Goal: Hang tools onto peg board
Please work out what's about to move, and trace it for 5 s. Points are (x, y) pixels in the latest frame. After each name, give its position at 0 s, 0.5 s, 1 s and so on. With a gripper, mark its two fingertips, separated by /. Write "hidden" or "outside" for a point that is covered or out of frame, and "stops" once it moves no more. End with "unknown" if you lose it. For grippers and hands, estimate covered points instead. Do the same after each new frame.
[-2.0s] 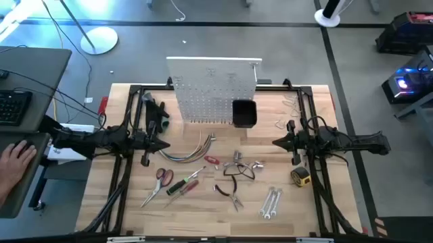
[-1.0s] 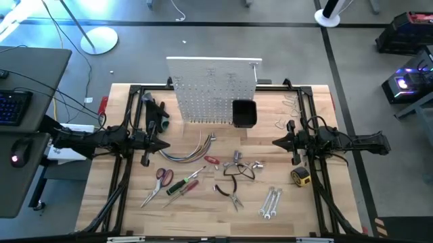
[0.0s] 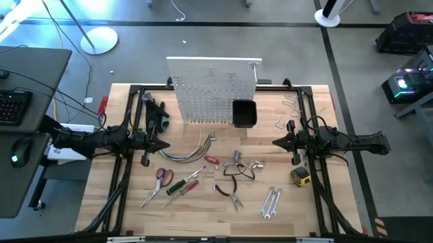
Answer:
metal socket: (212, 136) (212, 136) (212, 136) (212, 136) (212, 136) (212, 136) (212, 136) (213, 135) (215, 135) (219, 134) (222, 134)
robot's left gripper: (170, 146)/(170, 146) (170, 146)/(170, 146) (170, 146)/(170, 146) (170, 146)/(170, 146) (170, 146)/(170, 146) (160, 131)/(160, 131) (167, 115)/(167, 115) (184, 105)/(184, 105) (190, 100)/(191, 104) (193, 121)/(193, 128) (187, 136)/(192, 142)
robot's right gripper: (272, 143)/(272, 143) (272, 143)/(272, 143) (272, 143)/(272, 143) (313, 103)/(313, 103) (276, 106)/(276, 106) (256, 91)/(256, 91) (261, 75)/(261, 75) (255, 106)/(256, 104) (258, 144)/(261, 137) (263, 167)/(264, 158) (261, 172)/(262, 164)

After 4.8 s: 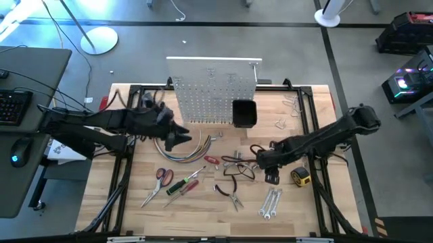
metal socket: (258, 166) hidden hidden hidden hidden hidden hidden hidden hidden (242, 109) (242, 109)
metal socket: (221, 134) (225, 134) (230, 133) (236, 132) (242, 132) stops
robot's left gripper: (189, 133)/(192, 139) (189, 147)/(194, 152) stops
robot's right gripper: (265, 172)/(267, 164) (259, 171)/(260, 165) (258, 170)/(259, 166) (258, 168)/(258, 166) (253, 161)/(253, 159) (237, 116)/(237, 114) (237, 109)/(239, 105) (233, 109)/(237, 102) (250, 152)/(251, 143) (254, 164)/(259, 159) (255, 163)/(260, 158)

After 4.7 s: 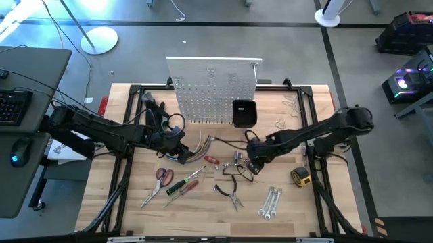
robot's right gripper: (254, 165)/(259, 160) (252, 164)/(258, 159) (256, 163)/(256, 163) (262, 154)/(262, 154) (241, 131)/(241, 131) (243, 108)/(244, 108) (242, 107)/(244, 106) (245, 159)/(245, 156) (253, 172)/(253, 163) (251, 166)/(249, 159) (251, 168)/(248, 162)

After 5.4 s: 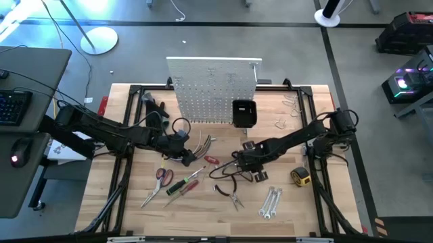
robot's left gripper: (191, 154)/(197, 158) (199, 149)/(202, 153) (199, 140)/(202, 144) (199, 140)/(202, 144) (197, 141)/(200, 145) (196, 141)/(200, 146) (196, 145)/(199, 150) (196, 146)/(199, 152) (195, 146)/(198, 153) (195, 145)/(198, 152) (195, 142)/(199, 147)
robot's right gripper: (249, 167)/(248, 163) (240, 140)/(240, 138) (244, 113)/(246, 110) (236, 114)/(240, 105) (251, 169)/(252, 159) (242, 163)/(249, 162) (241, 160)/(248, 161) (244, 159)/(250, 160) (247, 160)/(249, 160) (231, 142)/(231, 141) (241, 109)/(242, 108)

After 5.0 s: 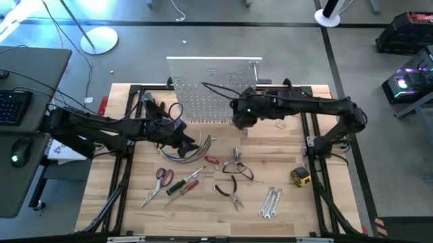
long metal socket: (235, 154) (235, 154) (235, 154) hidden hidden hidden hidden hidden hidden (242, 115) (242, 113)
metal socket: (239, 156) (239, 156) hidden hidden hidden hidden hidden (248, 164) (257, 165) (266, 166) (275, 166)
robot's right gripper: (241, 109)/(242, 108) (240, 123)/(242, 121) (241, 154)/(250, 149) (233, 156)/(243, 155) (230, 153)/(240, 152) (232, 156)/(239, 154) (237, 157)/(240, 156) (237, 155)/(239, 153) (240, 162)/(241, 160) (241, 135)/(243, 133) (240, 113)/(242, 112)

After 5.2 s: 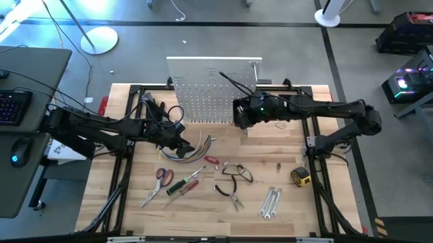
metal socket: (279, 166) (288, 167) (291, 166) stops
robot's left gripper: (190, 144)/(194, 149) (190, 144)/(194, 149) (197, 139)/(200, 146) (212, 136)/(214, 145) (215, 137)/(216, 145) (215, 142)/(215, 143) (218, 142)/(218, 142) (216, 143)/(216, 144) (216, 144)/(216, 152) (218, 148)/(218, 157) (215, 153)/(215, 155)
robot's right gripper: (239, 115)/(243, 113) (237, 119)/(243, 114) (248, 135)/(253, 126) (249, 138)/(255, 129) (249, 136)/(255, 128) (249, 135)/(255, 127) (249, 133)/(255, 125) (249, 132)/(255, 124) (249, 131)/(256, 123) stops

